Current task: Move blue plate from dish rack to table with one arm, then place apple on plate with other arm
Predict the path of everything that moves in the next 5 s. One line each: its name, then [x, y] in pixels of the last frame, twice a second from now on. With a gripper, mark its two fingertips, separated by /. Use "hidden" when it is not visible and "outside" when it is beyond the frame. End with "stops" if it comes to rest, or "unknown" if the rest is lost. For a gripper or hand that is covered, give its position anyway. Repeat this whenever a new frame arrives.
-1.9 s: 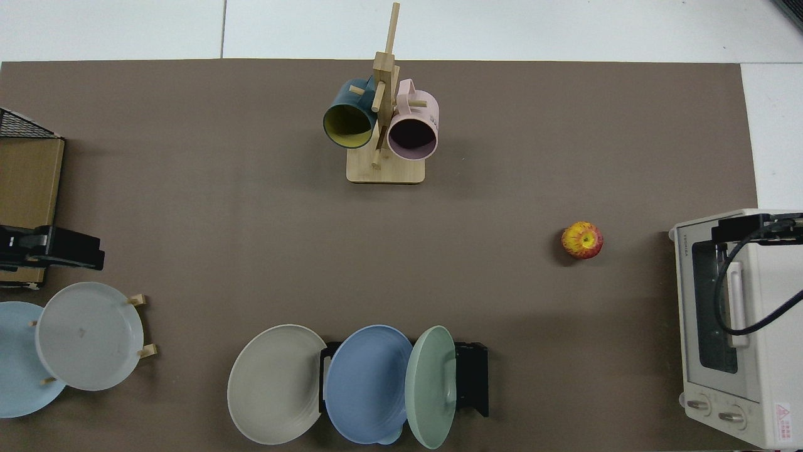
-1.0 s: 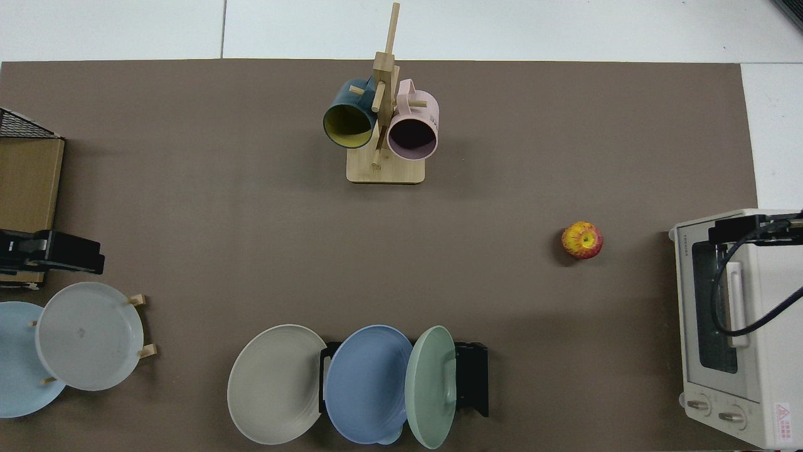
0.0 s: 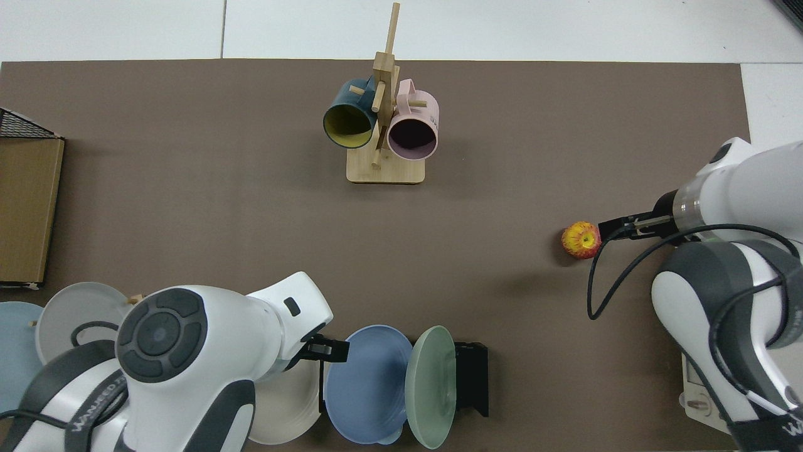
blue plate: [369, 384] [369, 384] [370, 385] [356, 388] [327, 351] [313, 272] [323, 231] [358, 242] [387, 257] [399, 261] [399, 261]
red-yellow apple: [582, 240] [582, 240] [582, 240] [582, 240] [582, 240] [579, 239] [578, 239] [579, 238] [582, 237] [583, 231] [531, 228]
robot's left gripper: [334, 347]/[280, 338] [363, 377]/[315, 368] [361, 382]/[331, 376] [338, 399]/[329, 397] [302, 360]/[292, 359] [283, 265]/[274, 266] [302, 237]/[296, 238] [338, 255]/[331, 256] [365, 269]/[354, 269] [373, 262]/[333, 266] [310, 233]/[257, 231]
robot's right gripper: [659, 227]/[605, 234] [632, 235]/[585, 243] [618, 242]/[573, 249] [611, 247]/[568, 255] [609, 250]/[566, 257] [597, 247]/[555, 252] [594, 242]/[552, 248] [595, 238]/[553, 243] [598, 234]/[557, 238] [592, 232]/[560, 235] [556, 219]/[522, 223]

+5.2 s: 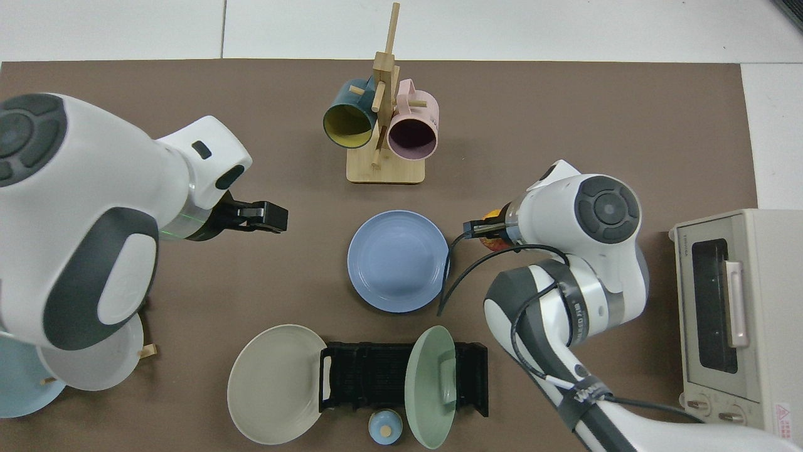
red-yellow apple: [499, 230] [413, 274] hidden [404, 282] [401, 272] [394, 275] stops
robot's left gripper: [276, 226]/[217, 225] [237, 223]/[170, 223] [233, 253]/[161, 251] [227, 260]/[155, 256] [218, 258]/[145, 254] [215, 258]/[141, 253] [188, 235]/[110, 231] [191, 229]/[114, 223] [186, 228]/[109, 223] [170, 226]/[92, 223] [170, 230]/[91, 227]
robot's right gripper: [510, 227]/[475, 231] [424, 274]/[388, 279] [413, 290]/[379, 294] [418, 281]/[385, 284] [416, 264]/[383, 267] [409, 269]/[376, 273] [422, 257]/[377, 258] [544, 205]/[493, 210] [669, 220]/[611, 231] [709, 220]/[648, 230] [711, 216]/[649, 226]

